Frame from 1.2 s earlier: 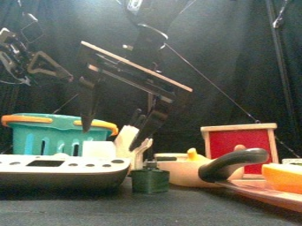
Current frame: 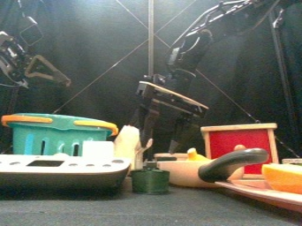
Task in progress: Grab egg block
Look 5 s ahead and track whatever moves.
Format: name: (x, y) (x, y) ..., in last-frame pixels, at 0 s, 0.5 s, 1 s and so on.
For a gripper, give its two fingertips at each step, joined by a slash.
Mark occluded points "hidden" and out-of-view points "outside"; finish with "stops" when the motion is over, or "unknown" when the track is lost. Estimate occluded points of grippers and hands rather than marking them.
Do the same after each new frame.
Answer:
cream pan with gray handle: (209, 170) (209, 170) (209, 170) (213, 170) (220, 170) (220, 170) (220, 170) (220, 170) (220, 170) (220, 170) (224, 170)
yellow toy banana: (199, 159) (199, 159) (199, 159) (202, 159) (207, 159) (207, 159) (207, 159) (207, 159) (207, 159) (207, 159) hidden
left gripper: (70, 84)/(68, 83) (69, 86)/(67, 84) (69, 88)/(67, 86) (68, 88)/(67, 87) (68, 89)/(66, 87) (68, 90)/(66, 88) (67, 90)/(66, 89) (67, 91)/(65, 89) (67, 92)/(65, 91) (66, 94)/(64, 93) (66, 94)/(64, 93)
right gripper: (143, 148)/(171, 154) (146, 156)/(177, 162) (152, 163)/(189, 167) (159, 167)/(200, 170) (162, 169)/(204, 171) (158, 171)/(199, 173) (162, 176)/(203, 178) (167, 173)/(208, 177) (162, 172)/(203, 175) (157, 177)/(198, 179) (162, 178)/(193, 179)

